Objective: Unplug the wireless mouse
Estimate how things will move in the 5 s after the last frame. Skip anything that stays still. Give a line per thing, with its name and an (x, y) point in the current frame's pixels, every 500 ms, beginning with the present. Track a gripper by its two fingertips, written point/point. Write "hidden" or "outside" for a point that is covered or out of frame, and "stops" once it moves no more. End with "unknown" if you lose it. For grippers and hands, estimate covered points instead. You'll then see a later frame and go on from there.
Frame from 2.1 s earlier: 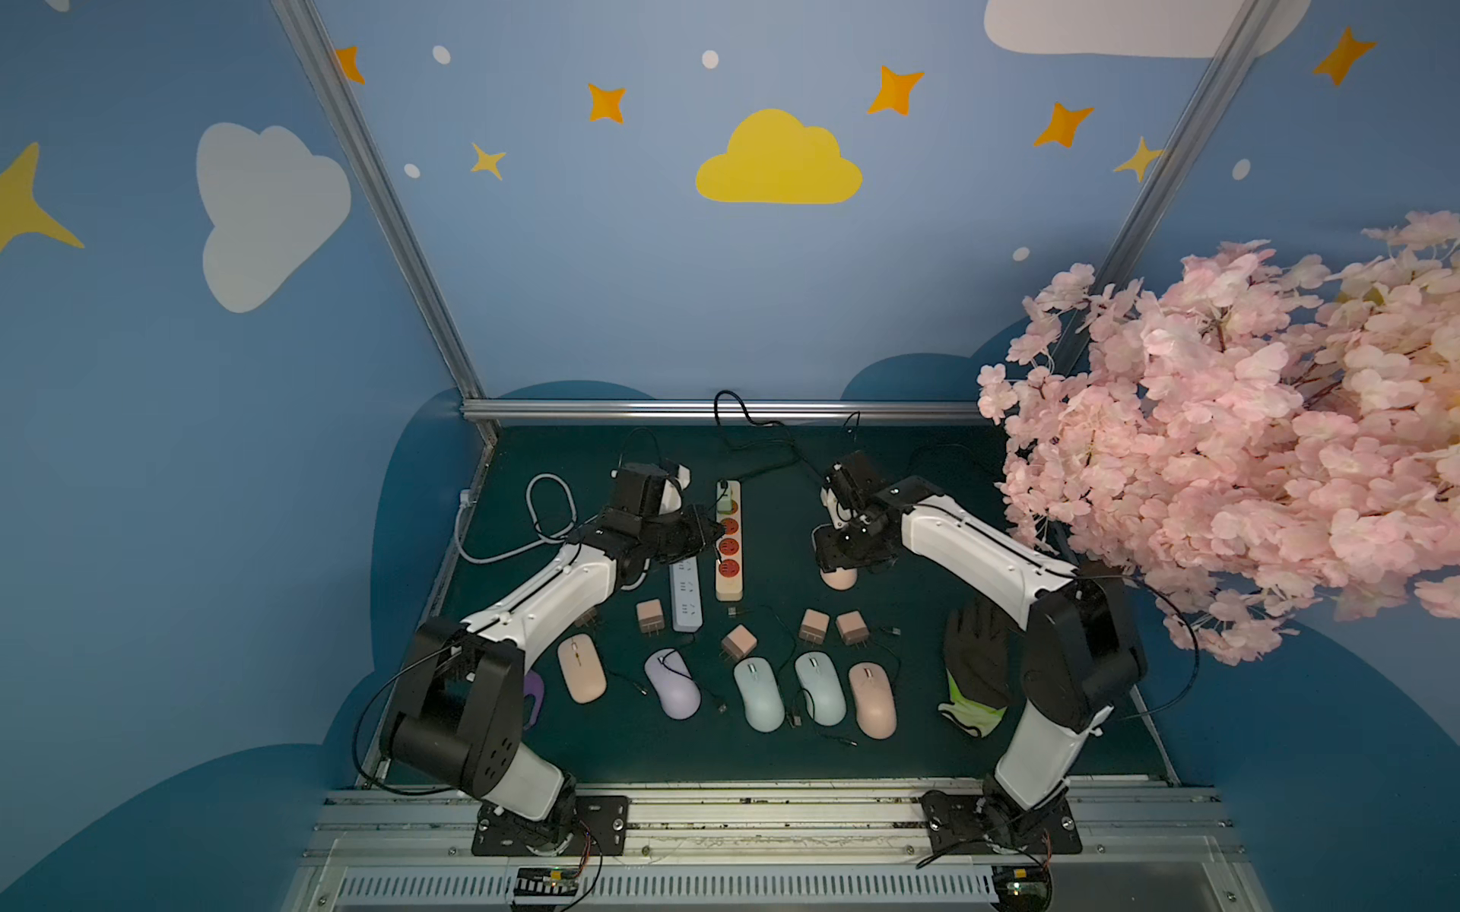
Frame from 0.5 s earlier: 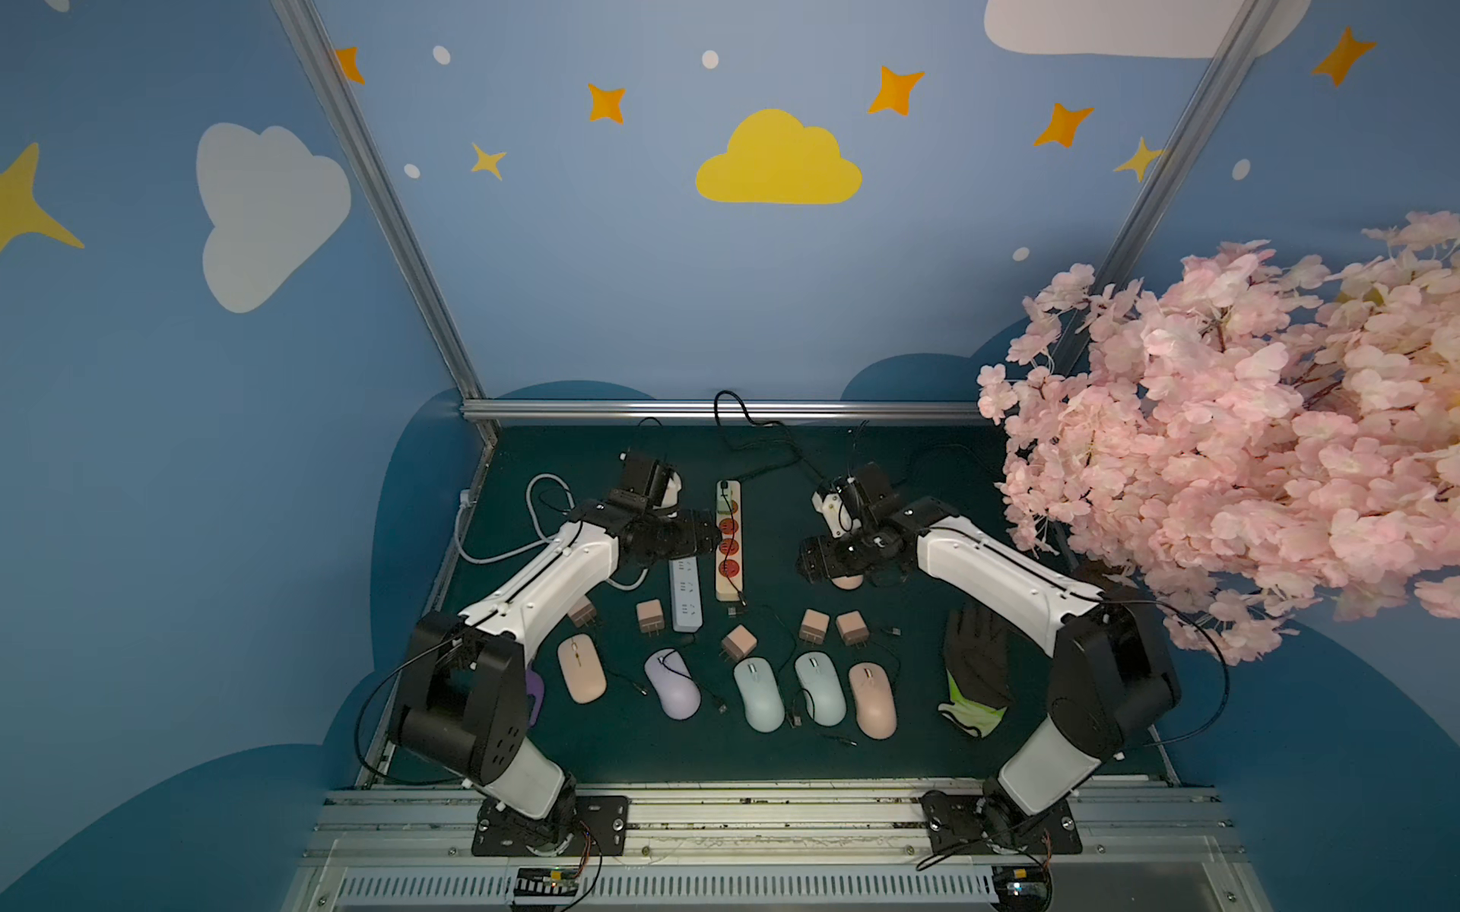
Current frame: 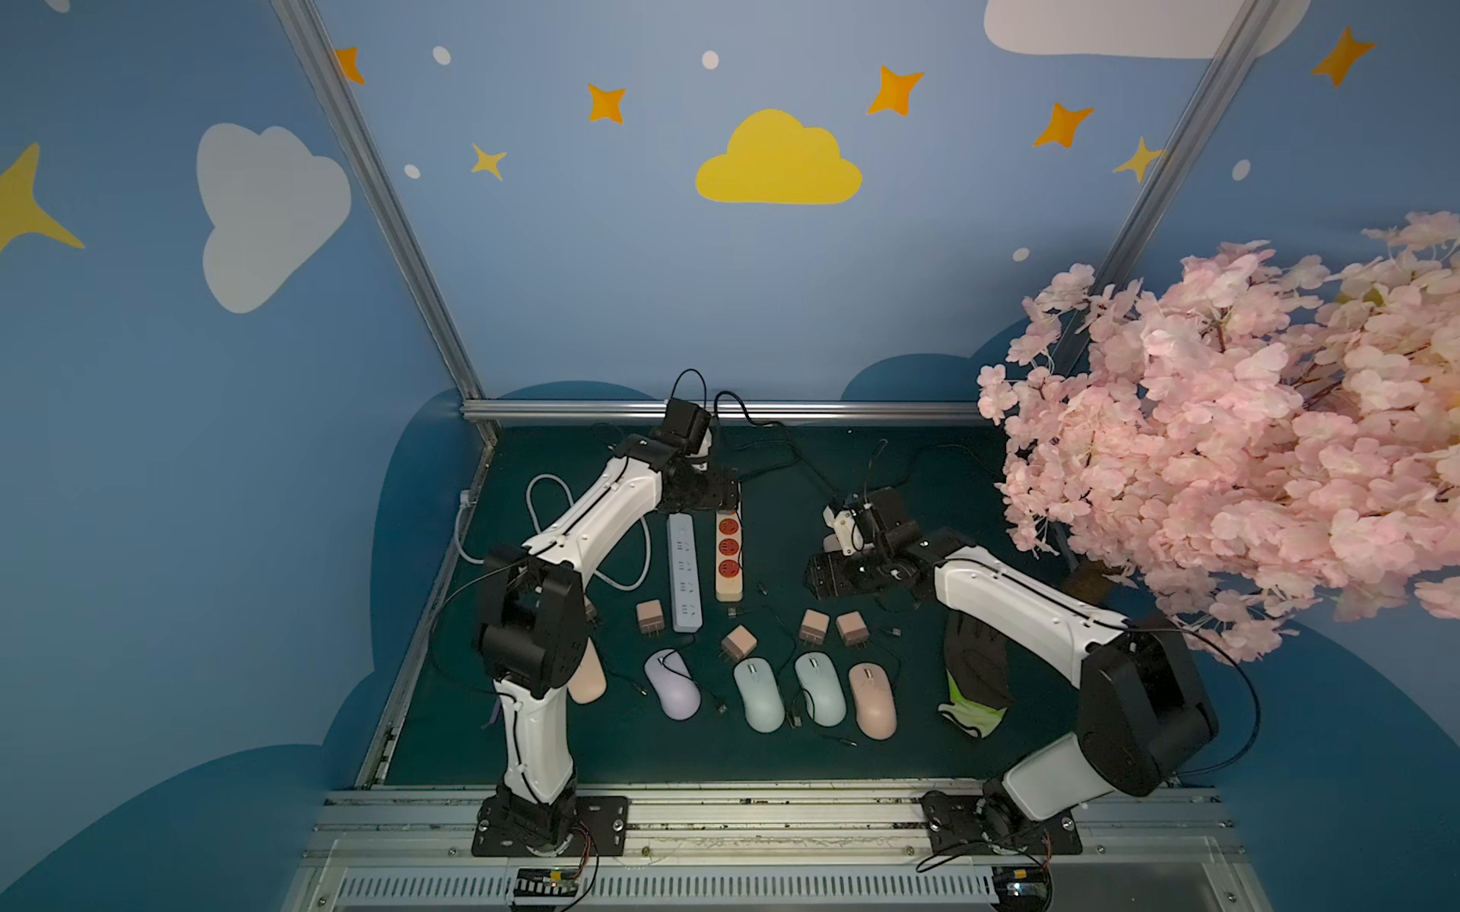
left gripper: (739, 506)/(739, 483) (731, 505)/(740, 489) (724, 503)/(741, 494) (716, 502)/(741, 499) (714, 502)/(728, 490) (712, 506)/(723, 492) stops
right gripper: (810, 591)/(810, 563) (813, 594)/(812, 567) (816, 597)/(814, 571) (819, 600)/(817, 575) (769, 552)/(776, 529) (748, 524)/(757, 504) (737, 528)/(748, 514) (730, 532)/(742, 520) stops

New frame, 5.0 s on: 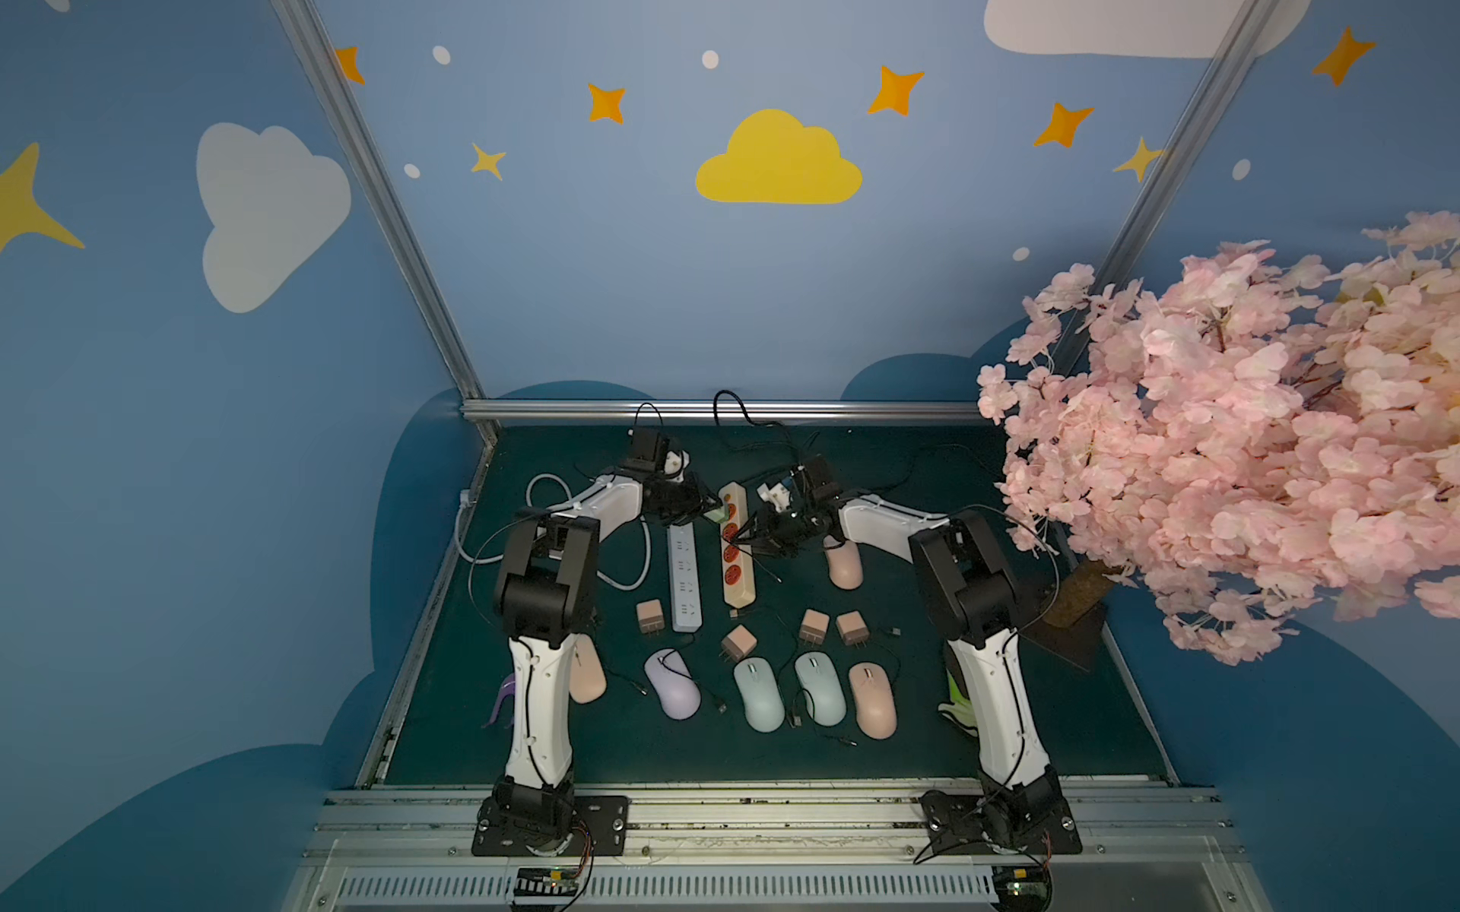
green USB charger: (714, 515) (712, 508) (712, 507) (710, 507) (705, 508) (703, 507) (703, 503) (704, 500) (710, 493) (705, 477) (704, 480)
short black USB cable: (719, 536) (716, 531) (716, 530) (714, 529) (709, 529) (707, 527) (707, 525) (709, 523) (711, 517) (698, 509) (683, 518)
left gripper: (709, 518)/(719, 504) (707, 513)/(716, 497) (707, 512)/(718, 496) (705, 512)/(717, 496) (700, 513)/(711, 497) (698, 511)/(709, 495) (698, 507)/(709, 491) (700, 504)/(711, 489) (705, 497)/(717, 483) (700, 483)/(710, 468) (700, 487)/(709, 471)

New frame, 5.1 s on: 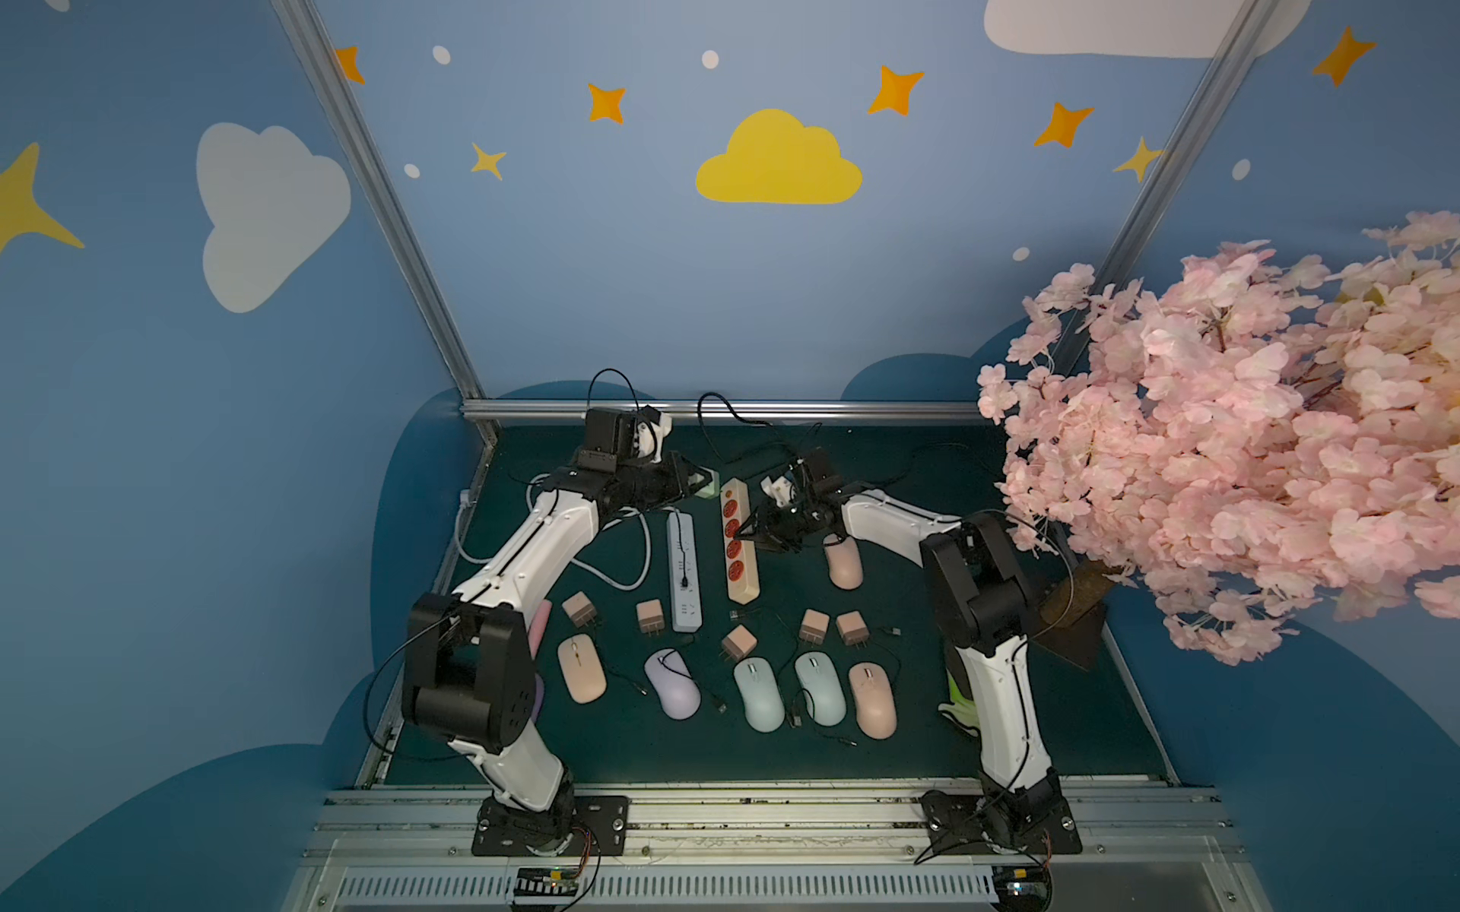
green USB charger: (705, 483) (695, 498) (703, 494) (734, 492) (759, 500) (766, 502) stops
short black USB cable: (680, 522) (674, 545) (677, 543) (700, 543) (718, 547) stops
left gripper: (700, 490)/(709, 474) (693, 505)/(700, 489) (700, 501)/(707, 485) (731, 499)/(738, 483) (757, 505)/(765, 491) (763, 508)/(771, 495) (759, 507)/(764, 490) (750, 506)/(755, 484) (744, 502)/(749, 487) stops
right gripper: (737, 538)/(748, 527) (727, 533)/(737, 521) (748, 521)/(754, 506) (781, 531)/(776, 512) (785, 532)/(780, 515) (765, 521)/(770, 501) (758, 517)/(767, 494) stops

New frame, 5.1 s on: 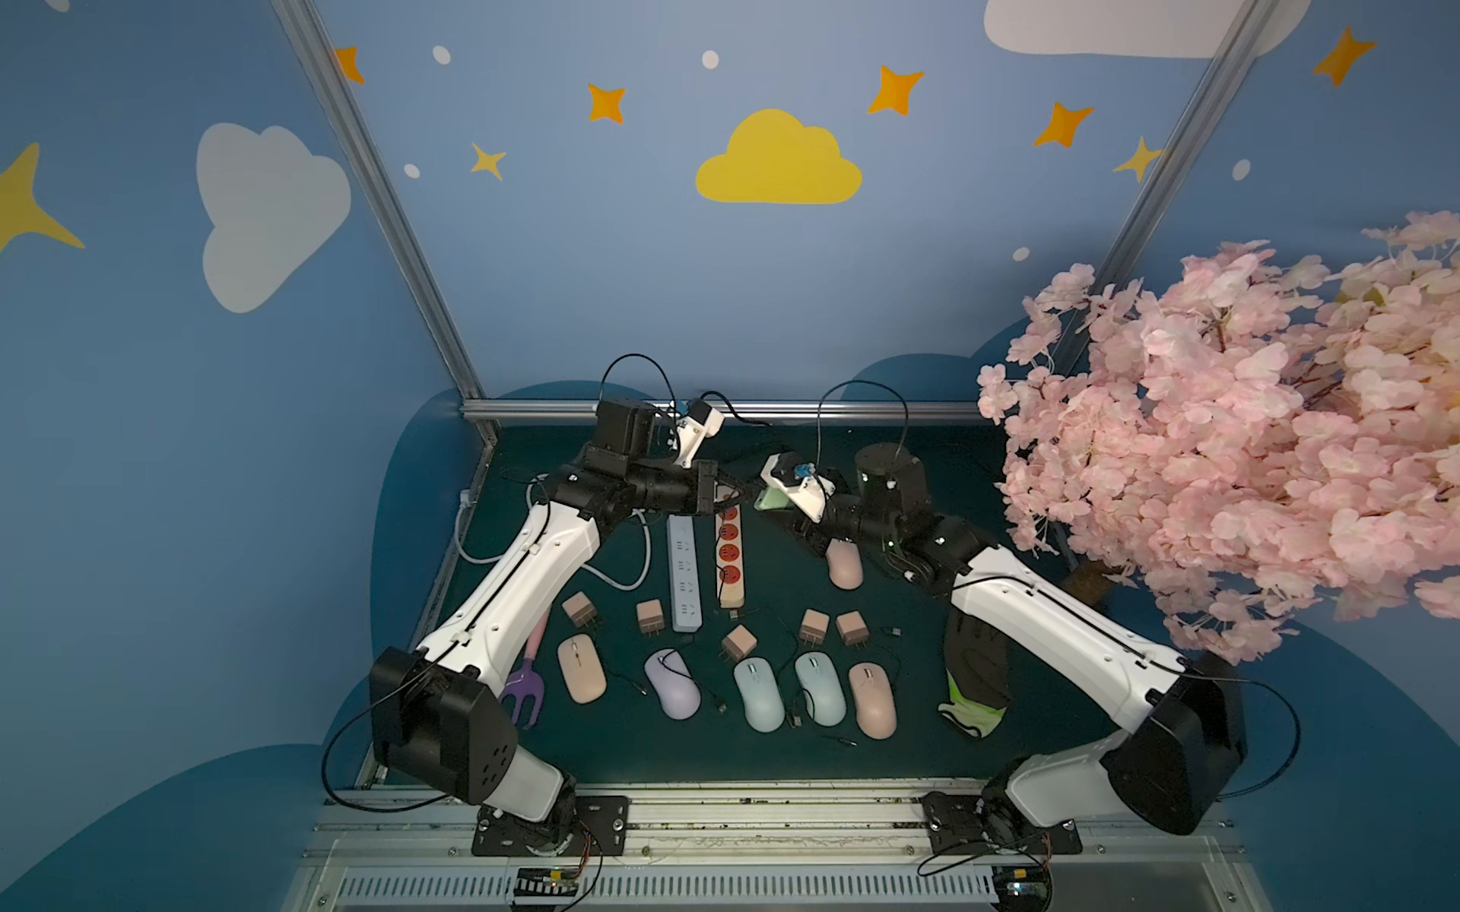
green USB charger: (773, 497) (778, 507) (785, 523) (799, 557) (810, 571) stops
short black USB cable: (723, 545) (705, 532) (688, 523) (674, 531) (668, 541) (668, 542) (678, 541) (724, 535) (771, 529) (802, 521) (813, 518)
left gripper: (741, 497)/(741, 492) (724, 484)/(724, 480) (706, 476)/(706, 472) (689, 487)/(689, 482) (680, 502)/(680, 498) (678, 505)/(678, 500) (689, 505)/(689, 501) (735, 500)/(737, 495) (780, 495)/(784, 490) (796, 501)/(809, 495) (798, 488)/(808, 465)
right gripper: (764, 511)/(773, 488) (768, 521)/(777, 498) (773, 535)/(783, 514) (784, 562)/(799, 549) (798, 567)/(822, 563) (795, 566)/(826, 563) (798, 564)/(830, 559) (821, 568)/(840, 551) (844, 573)/(849, 544) (857, 575)/(857, 540) (870, 580)/(870, 544)

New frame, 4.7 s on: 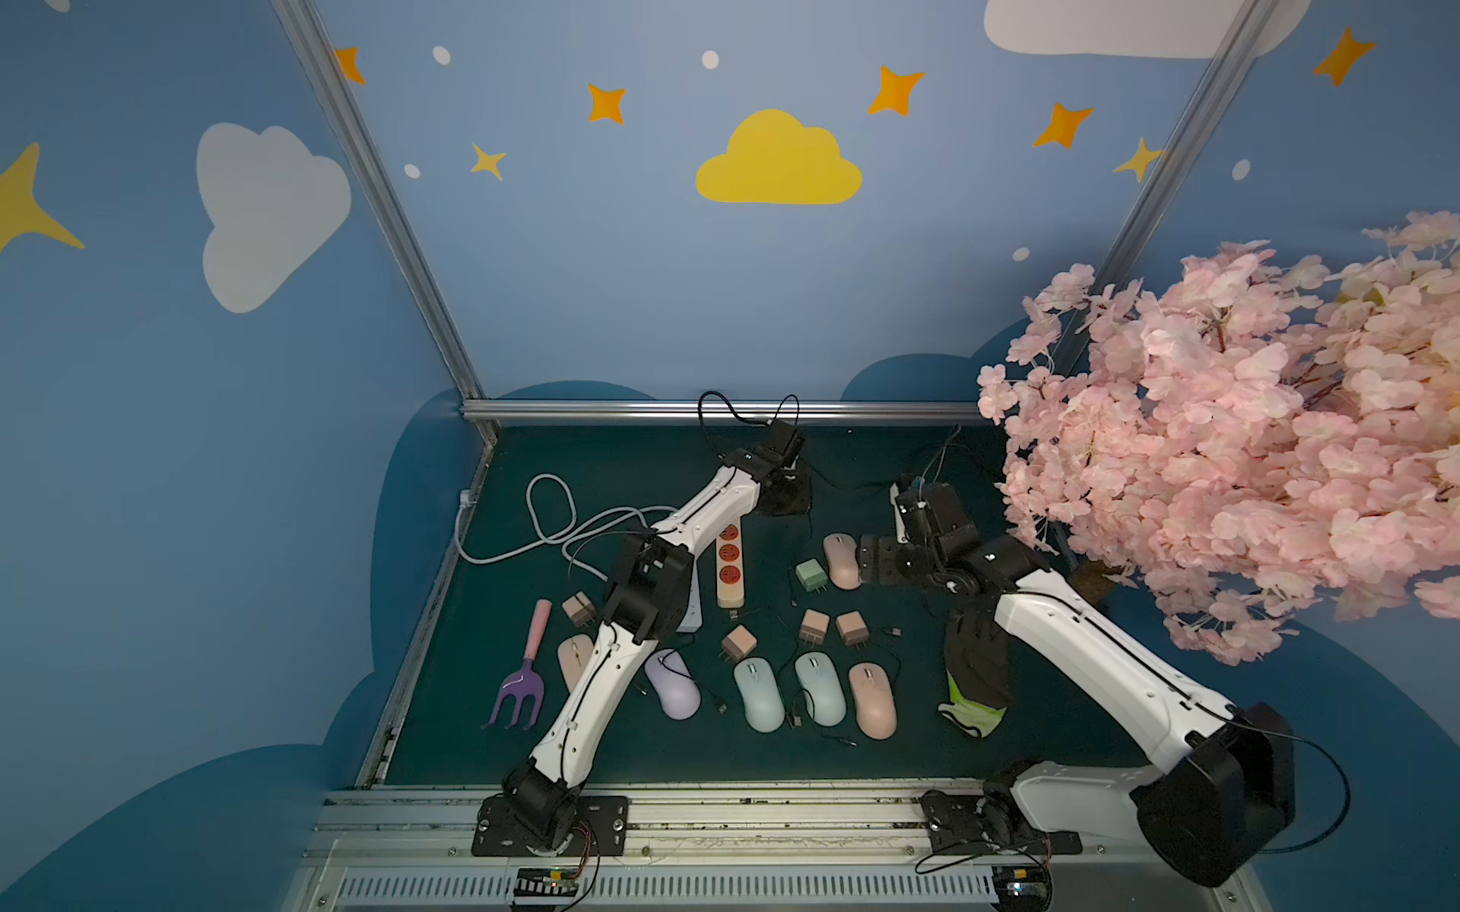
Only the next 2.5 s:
left gripper: (794, 506)/(812, 499) (801, 477)/(805, 442) (671, 548)/(672, 524) (625, 582)/(624, 562) stops
right gripper: (860, 575)/(860, 540) (876, 584)/(876, 547) (897, 592)/(897, 557) (911, 595)/(912, 567) stops

